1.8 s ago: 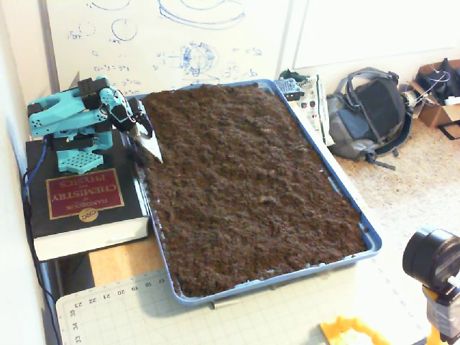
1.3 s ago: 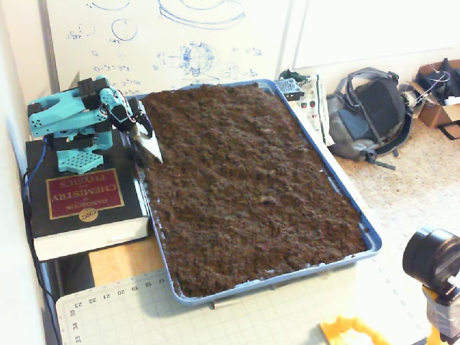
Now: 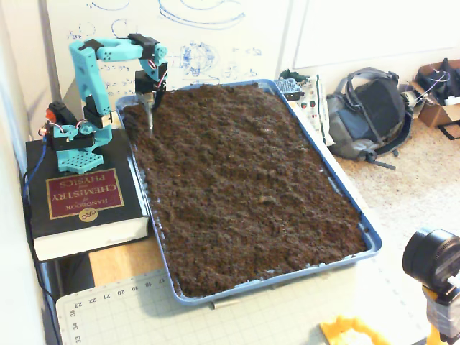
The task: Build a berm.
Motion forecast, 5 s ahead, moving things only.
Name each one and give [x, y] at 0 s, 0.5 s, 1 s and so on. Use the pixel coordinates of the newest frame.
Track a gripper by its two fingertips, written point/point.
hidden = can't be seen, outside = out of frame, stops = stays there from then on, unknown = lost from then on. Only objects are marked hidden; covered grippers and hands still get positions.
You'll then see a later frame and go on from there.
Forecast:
gripper with scoop: [151, 128]/[154, 111] [138, 141]/[144, 118] [147, 140]/[152, 118] [157, 138]/[159, 117] [177, 133]/[179, 112] [193, 126]/[192, 102] [171, 123]/[172, 97] [159, 142]/[165, 117] [162, 156]/[170, 133] [173, 152]/[180, 129] [195, 152]/[199, 126]

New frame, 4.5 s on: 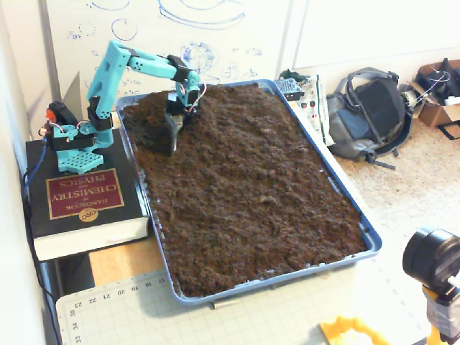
gripper with scoop: [173, 152]/[180, 129] [195, 152]/[199, 126] [213, 131]/[210, 105] [185, 145]/[189, 117] [169, 173]/[179, 144] [172, 182]/[183, 154] [175, 185]/[187, 157] [182, 184]/[193, 157] [207, 170]/[209, 142] [231, 156]/[225, 128] [251, 124]/[238, 99]

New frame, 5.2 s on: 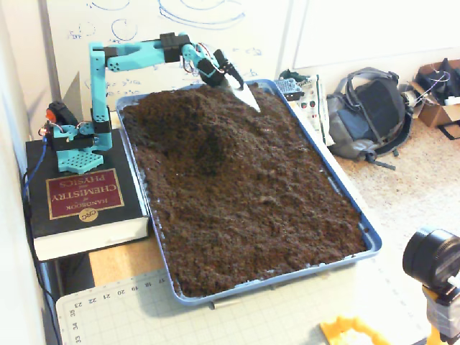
gripper with scoop: [259, 111]/[243, 88] [258, 110]/[241, 89] [257, 109]/[239, 91] [252, 116]/[235, 99] [246, 124]/[230, 107] [233, 125]/[218, 108] [245, 120]/[228, 101] [262, 114]/[244, 92] [267, 134]/[249, 112] [267, 156]/[251, 135] [260, 156]/[245, 137]

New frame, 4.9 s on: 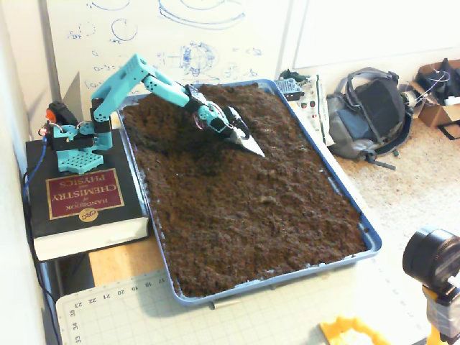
gripper with scoop: [264, 156]/[248, 137] [247, 157]/[234, 138] [227, 154]/[217, 133] [202, 146]/[194, 120] [167, 160]/[167, 129] [165, 180]/[169, 149] [177, 185]/[179, 156] [192, 182]/[191, 154] [207, 178]/[204, 151] [203, 175]/[199, 148] [184, 173]/[184, 145]

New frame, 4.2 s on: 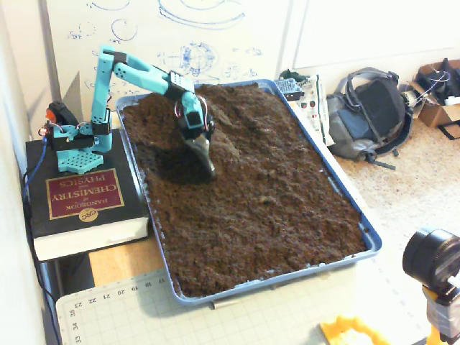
gripper with scoop: [213, 177]/[208, 149] [195, 174]/[193, 147] [177, 172]/[178, 144] [159, 170]/[163, 142] [164, 171]/[169, 143] [176, 169]/[179, 142] [192, 155]/[188, 132] [201, 140]/[194, 114] [175, 140]/[170, 113] [156, 145]/[156, 118] [155, 148]/[155, 122]

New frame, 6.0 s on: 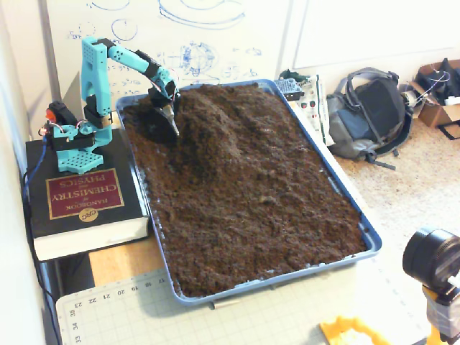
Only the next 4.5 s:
gripper with scoop: [178, 134]/[173, 113] [187, 126]/[182, 105] [195, 129]/[190, 109] [211, 126]/[201, 103] [226, 123]/[212, 97] [202, 158]/[191, 128] [179, 193]/[170, 159] [179, 198]/[172, 163] [185, 194]/[178, 161] [191, 190]/[185, 158]

